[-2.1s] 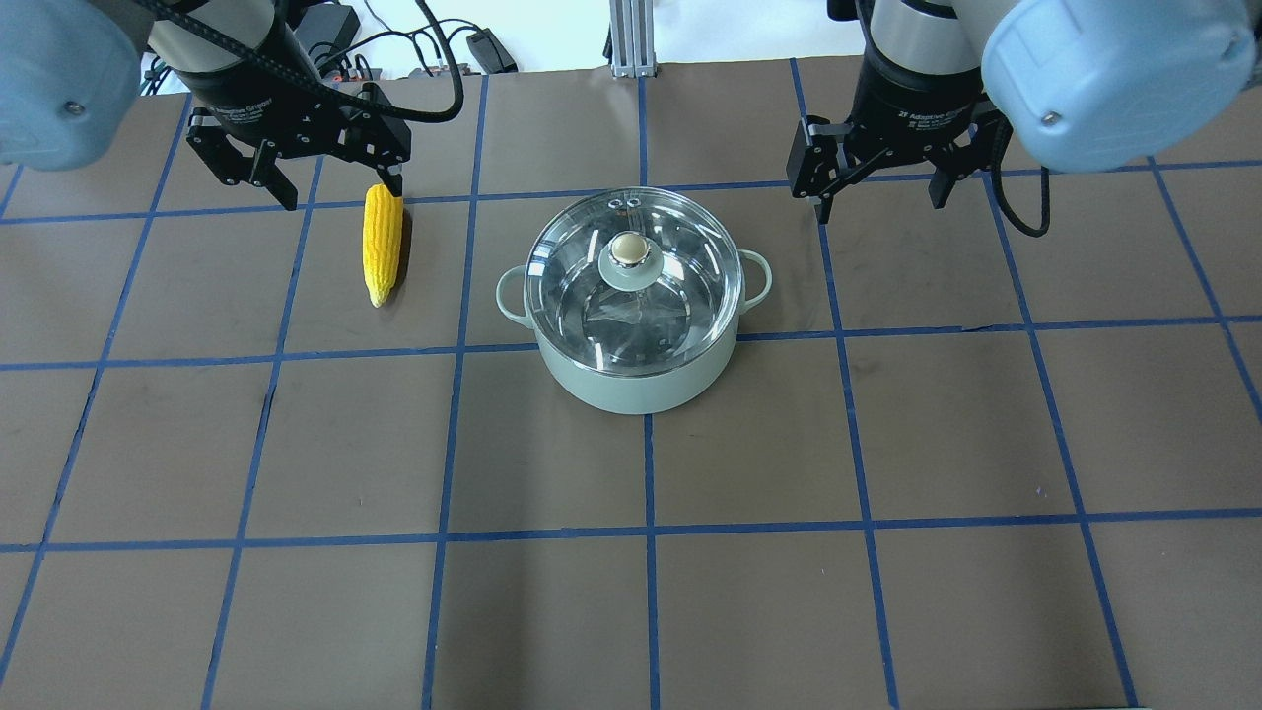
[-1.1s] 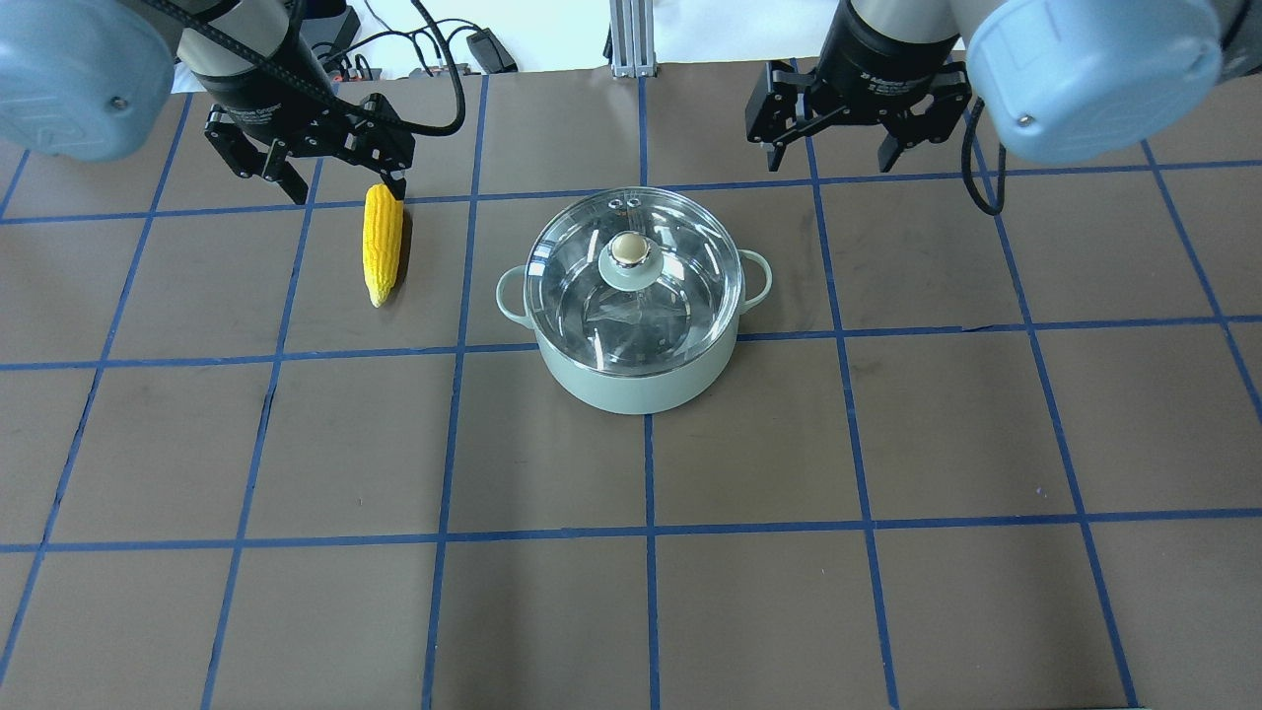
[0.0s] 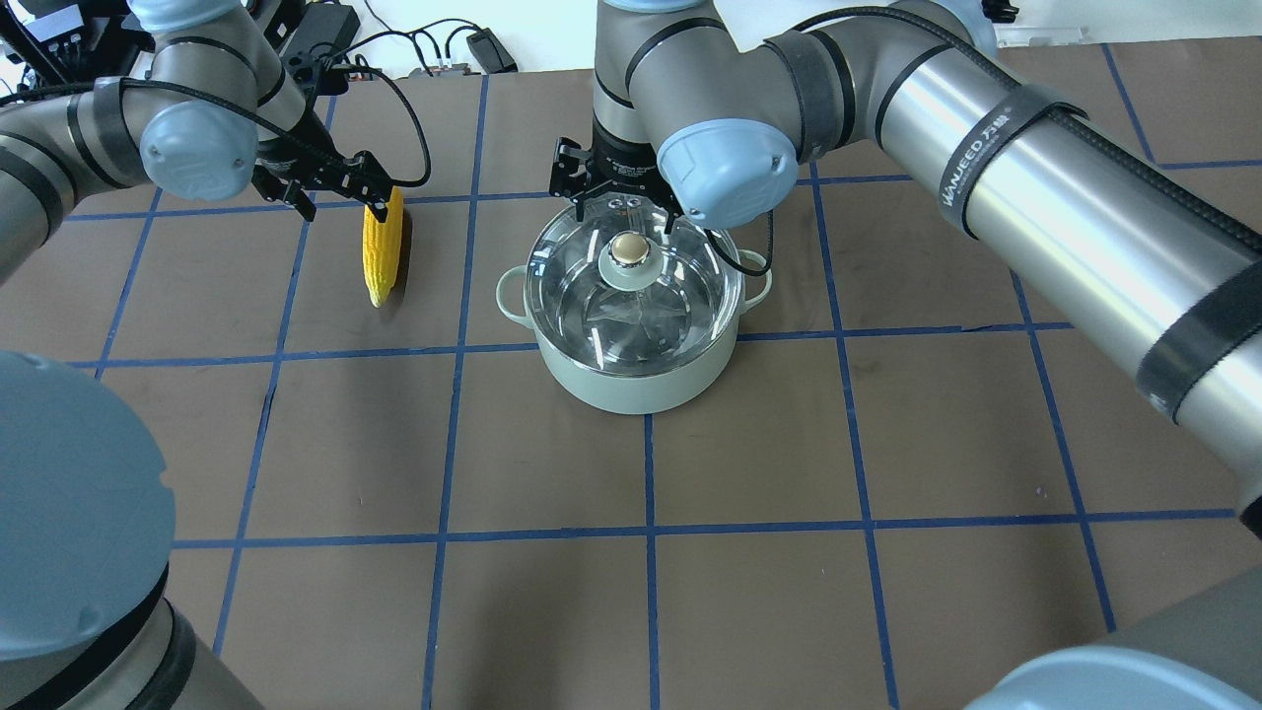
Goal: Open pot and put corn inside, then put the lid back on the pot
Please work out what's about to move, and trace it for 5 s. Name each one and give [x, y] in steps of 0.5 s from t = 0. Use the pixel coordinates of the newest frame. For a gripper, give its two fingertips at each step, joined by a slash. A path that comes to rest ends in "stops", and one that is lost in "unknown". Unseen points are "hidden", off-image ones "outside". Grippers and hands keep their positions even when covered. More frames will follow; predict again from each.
yellow corn cob: [381, 243] [381, 243] [370, 232] [349, 212] [328, 192] [315, 181] [322, 180] [371, 171] [444, 181] [608, 242] [649, 283]
glass pot lid with knob: [633, 280] [633, 280] [633, 280] [633, 280] [633, 280] [633, 280] [636, 278] [661, 254] [781, 191] [994, 158] [1047, 167]
robot's left gripper: [314, 213]/[380, 214] [341, 241]/[402, 240] [352, 256]/[410, 254] [368, 256]/[395, 255] [325, 216]/[356, 215] [305, 202]/[330, 201] [311, 201]/[337, 200] [360, 189]/[386, 187] [457, 190]/[484, 186] [603, 241]/[630, 235] [641, 285]/[667, 281]
robot's right gripper: [585, 212]/[665, 225] [588, 231]/[667, 244] [595, 242]/[665, 253] [607, 254]/[677, 262] [603, 250]/[672, 258] [608, 252]/[662, 258] [613, 251]/[656, 256] [628, 218]/[673, 222] [784, 144]/[834, 146] [983, 121]/[1034, 120] [1030, 132]/[1080, 129]

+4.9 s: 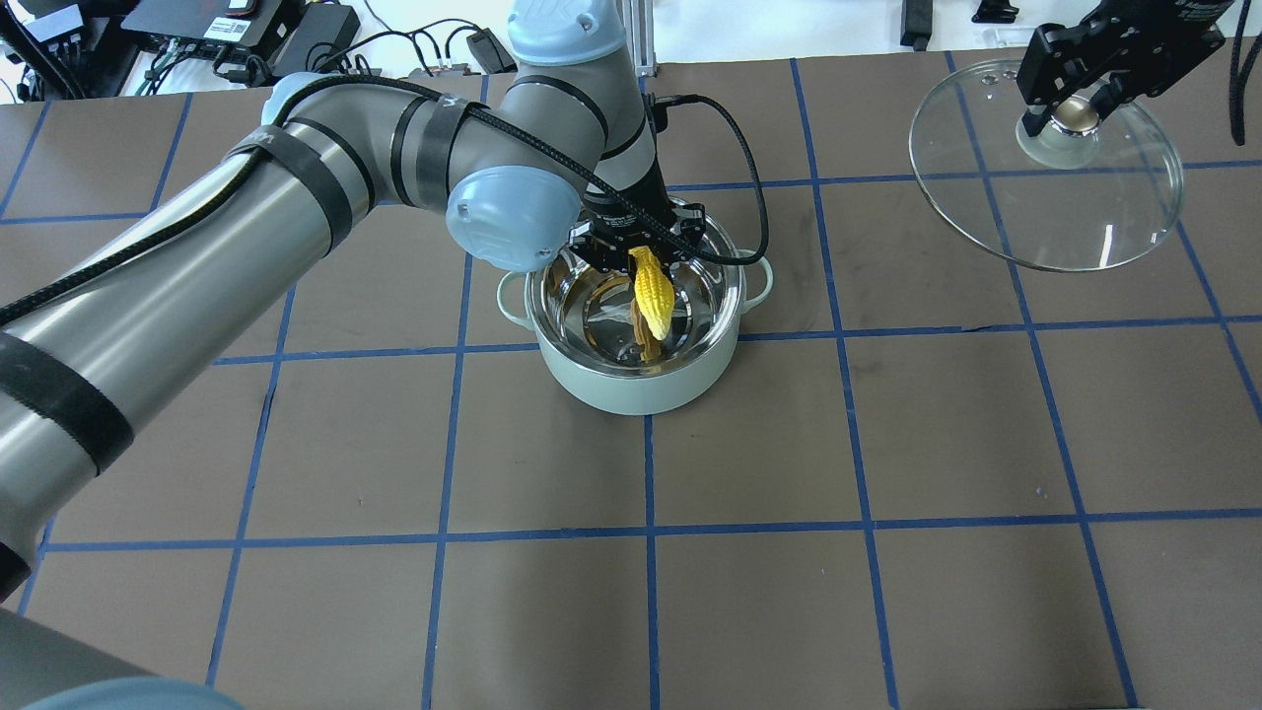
glass pot lid with knob: [1047, 166] [1045, 170] [1042, 170] [1026, 168] [971, 168] [889, 174] [732, 211] [644, 256] [638, 263] [632, 270] [632, 277]
robot's left gripper: [639, 278]/[666, 274] [640, 296]/[666, 293] [641, 304]/[666, 301] [624, 303]/[679, 297] [593, 301]/[672, 292] [465, 226]/[549, 221] [357, 187]/[450, 189] [335, 183]/[430, 183] [251, 180]/[349, 171] stops
robot's right gripper: [1029, 129]/[1079, 127] [1029, 135]/[1078, 132] [1028, 134]/[1078, 132] [1015, 132]/[1066, 132] [970, 130]/[1021, 132] [850, 140]/[899, 144] [714, 172]/[761, 179] [618, 220]/[662, 227] [600, 240]/[643, 248] stops

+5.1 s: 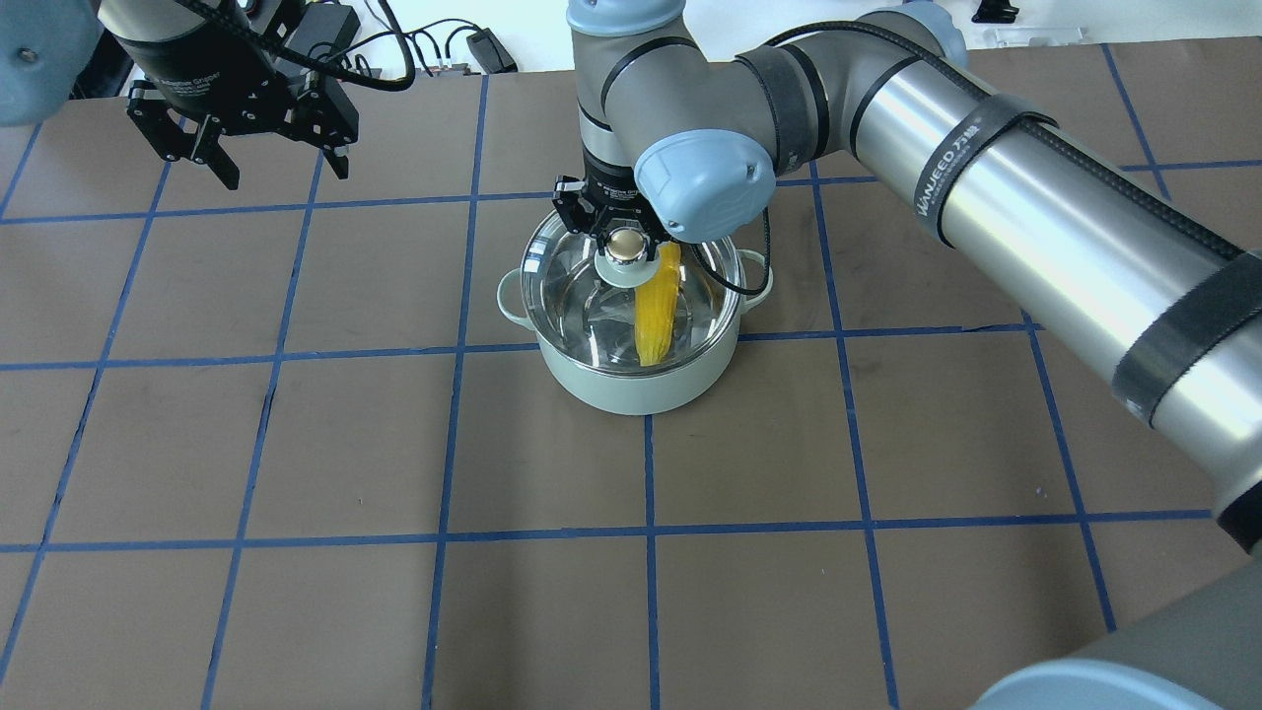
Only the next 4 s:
robot's right gripper: [606, 249]/[648, 254] [608, 250]/[650, 255] [609, 254]/[652, 259] [607, 248]/[649, 253] [605, 243]/[650, 248] [616, 196]/[699, 203] [778, 136]/[876, 134] [831, 142]/[933, 136] [831, 141]/[933, 135]

